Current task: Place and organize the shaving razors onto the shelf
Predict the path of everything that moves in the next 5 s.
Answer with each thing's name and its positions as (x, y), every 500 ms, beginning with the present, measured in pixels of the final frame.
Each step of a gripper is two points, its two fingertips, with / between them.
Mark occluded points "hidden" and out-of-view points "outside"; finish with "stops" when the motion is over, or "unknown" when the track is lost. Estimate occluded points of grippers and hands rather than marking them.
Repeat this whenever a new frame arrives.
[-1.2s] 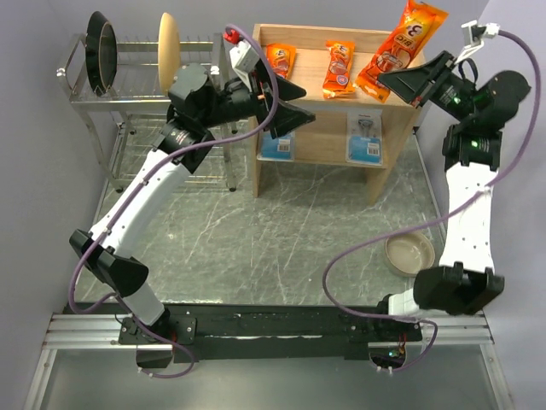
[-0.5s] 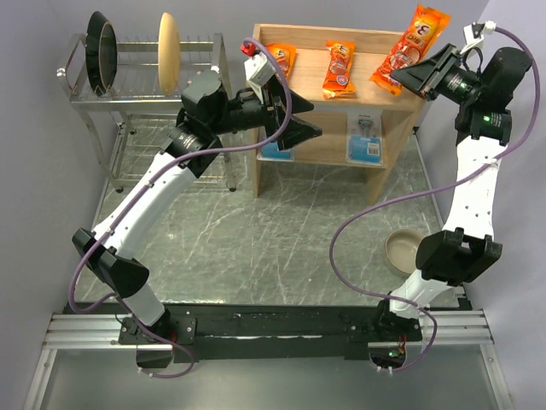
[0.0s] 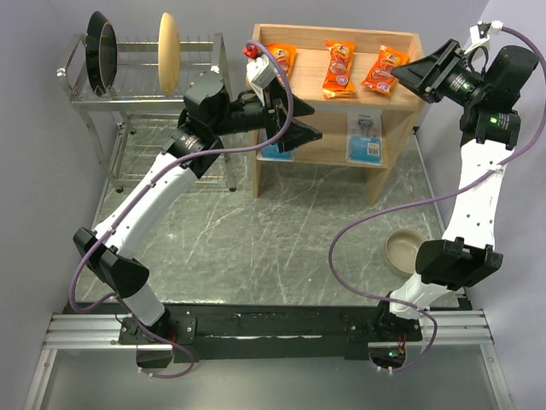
robot's left gripper: (314, 111)/(322, 133) (308, 115)/(317, 138) (290, 111)/(301, 134) (288, 110)/(299, 133) (288, 109)/(299, 131) (287, 109)/(299, 131) (285, 112)/(297, 132) (281, 110)/(293, 129) (281, 112)/(292, 131) (279, 110)/(290, 130) (258, 103)/(278, 129)
robot's right gripper: (393, 70)/(400, 78) (365, 91)/(383, 82) (358, 100)/(375, 82) (369, 97)/(378, 87) (379, 94)/(379, 94) (379, 80)/(406, 64) (368, 66)/(392, 61) (378, 72)/(390, 70) (388, 75)/(399, 73) (394, 72)/(414, 66) (372, 104)/(410, 92)

